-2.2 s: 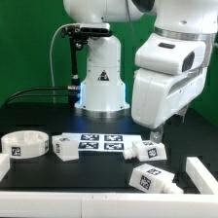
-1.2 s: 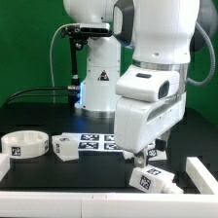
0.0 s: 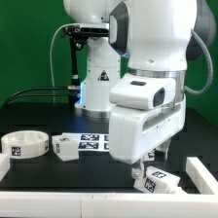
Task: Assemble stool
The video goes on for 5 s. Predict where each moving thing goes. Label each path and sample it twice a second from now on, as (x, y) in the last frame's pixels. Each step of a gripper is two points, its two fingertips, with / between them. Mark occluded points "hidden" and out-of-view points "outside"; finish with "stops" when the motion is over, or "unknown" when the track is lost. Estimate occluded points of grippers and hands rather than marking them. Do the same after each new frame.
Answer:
white stool leg: (159, 183) (159, 183) (159, 180) (149, 146) (144, 144) (130, 129) (123, 132) (117, 133) (111, 134) (102, 138) (99, 146)
gripper: (142, 176)/(159, 162) (148, 190)/(164, 174) (152, 185)/(161, 177) (142, 147)/(150, 141) (136, 145)/(145, 140) (123, 129)/(133, 125) (116, 133)/(123, 127) (115, 135)/(118, 128) (112, 136)/(107, 129) (106, 141)/(95, 135) (107, 148)/(93, 143)

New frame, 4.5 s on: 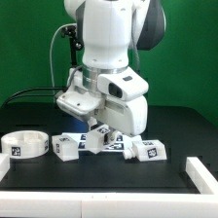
white stool leg: (102, 138) (99, 146) stops
round white stool seat: (25, 144) (25, 144) (25, 144) (25, 144) (25, 144) (25, 144) (25, 144) (25, 144) (25, 144) (24, 143) (22, 140)
gripper: (106, 141)/(95, 135) (107, 148)/(93, 143) (110, 149)/(85, 140) (98, 132)/(73, 121) (82, 131)/(64, 117) (72, 132)/(67, 116) (40, 129)/(51, 116) (35, 128)/(55, 117) (26, 135)/(53, 128) (25, 142)/(52, 135) (32, 141)/(44, 138)

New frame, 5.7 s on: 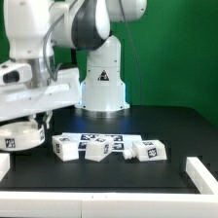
round white stool seat: (20, 136) (42, 135) (64, 134) (93, 143) (111, 153) (136, 164) (156, 172) (166, 179) (172, 184) stops
gripper: (39, 129)/(40, 128) (72, 120)/(73, 120) (90, 127)/(91, 127) (104, 129)/(105, 129) (120, 137)/(121, 137) (154, 154)/(155, 153) (160, 156)/(161, 155) (169, 167)/(170, 166) (177, 172)/(177, 171) (175, 162)/(179, 152) (167, 154)/(177, 142)

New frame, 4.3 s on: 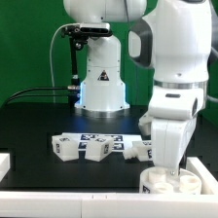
white stool leg: (147, 150) (147, 150) (147, 150) (147, 150) (147, 150) (147, 150) (147, 150) (146, 150) (148, 149) (154, 147) (159, 146)
gripper: (175, 174)/(178, 168) (170, 154)/(178, 141) (167, 154)/(176, 142) (165, 149)/(169, 137) (165, 148)/(165, 136) (156, 143)/(154, 132) (152, 146)/(148, 136) (149, 158)/(145, 145) (147, 155)/(145, 149) (151, 151)/(159, 146) (152, 148)/(164, 145)

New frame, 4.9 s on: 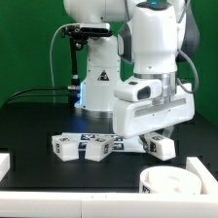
white stool leg: (159, 146) (158, 147) (157, 148) (157, 148) (157, 148) (157, 148) (157, 148) (157, 147) (159, 139) (160, 129) (166, 121)
gripper: (151, 150)/(162, 146) (153, 149)/(168, 148) (147, 150)/(169, 150) (149, 140)/(178, 141) (147, 138)/(176, 139) (143, 142)/(173, 145) (143, 144)/(172, 148) (143, 146)/(171, 150) (150, 142)/(165, 144) (153, 126)/(170, 126) (155, 114)/(174, 112)

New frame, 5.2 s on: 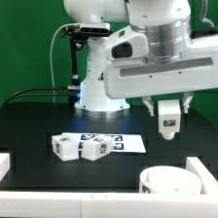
white stool leg: (169, 119) (171, 125) (175, 130) (173, 136) (170, 146) (167, 157) (167, 161) (175, 165) (182, 169) stops
gripper: (159, 114)/(178, 112) (157, 120)/(178, 118) (166, 122)/(187, 119) (160, 132)/(182, 130) (157, 142)/(178, 139) (156, 149)/(178, 147) (153, 153)/(174, 151) (157, 159)/(179, 156) (172, 162)/(192, 160) (167, 163)/(198, 159) (163, 162)/(204, 157)

